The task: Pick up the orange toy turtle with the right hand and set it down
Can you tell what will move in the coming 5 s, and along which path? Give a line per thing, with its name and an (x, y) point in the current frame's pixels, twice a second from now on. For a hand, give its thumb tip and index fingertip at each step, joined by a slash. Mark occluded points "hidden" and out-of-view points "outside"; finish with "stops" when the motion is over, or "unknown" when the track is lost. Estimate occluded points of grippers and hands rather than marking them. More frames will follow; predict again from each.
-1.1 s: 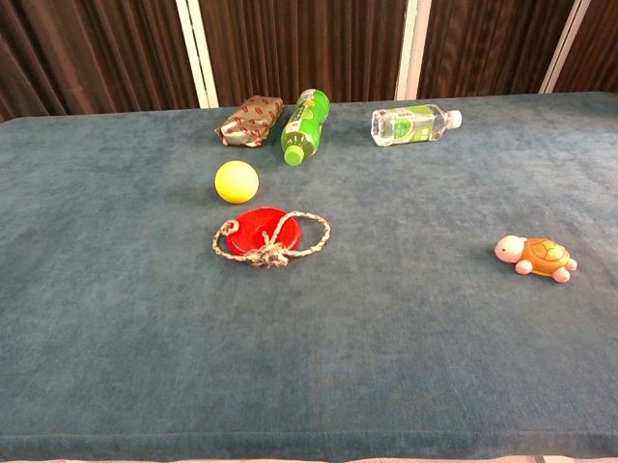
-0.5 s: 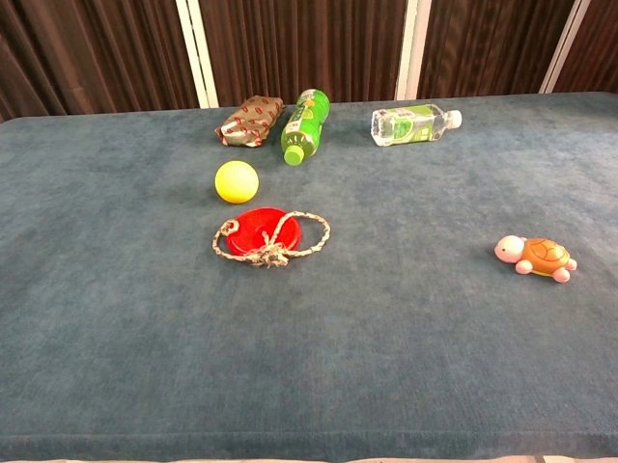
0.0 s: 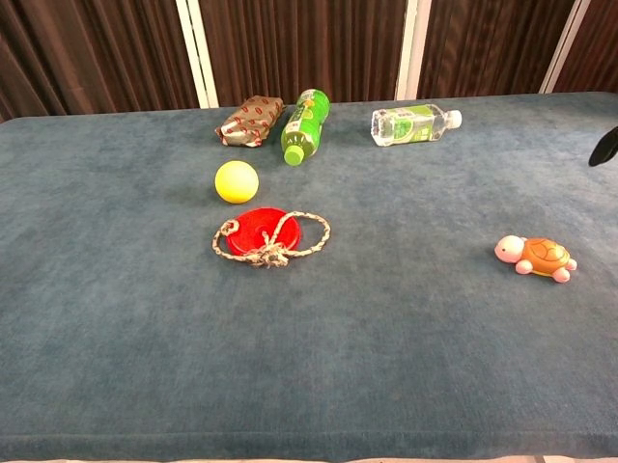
orange toy turtle: (536, 258) (536, 258) (524, 248) (547, 241) (560, 234) (514, 240) (500, 231) (500, 231) (491, 230) (489, 228) (494, 208)
right hand: (616, 236)/(590, 164) (555, 270)/(526, 216) (526, 266)/(519, 233) (533, 261)/(575, 233) (544, 256)/(592, 229) (599, 285)/(567, 224) (616, 254)/(587, 184) (533, 239)/(511, 180) (503, 252)/(484, 200) (500, 250)/(521, 221) (495, 229)/(533, 214)

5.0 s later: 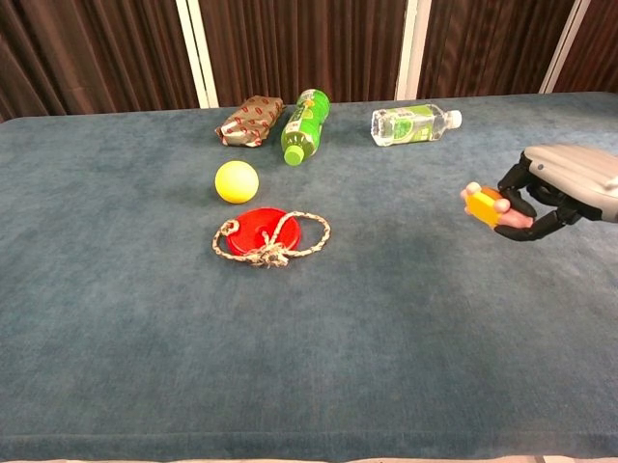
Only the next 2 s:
orange toy turtle: (494, 208) (504, 214) (501, 238) (482, 221) (482, 221)
right hand: (495, 229)/(533, 214) (508, 235)/(548, 221) (551, 266)/(519, 202) outside outside

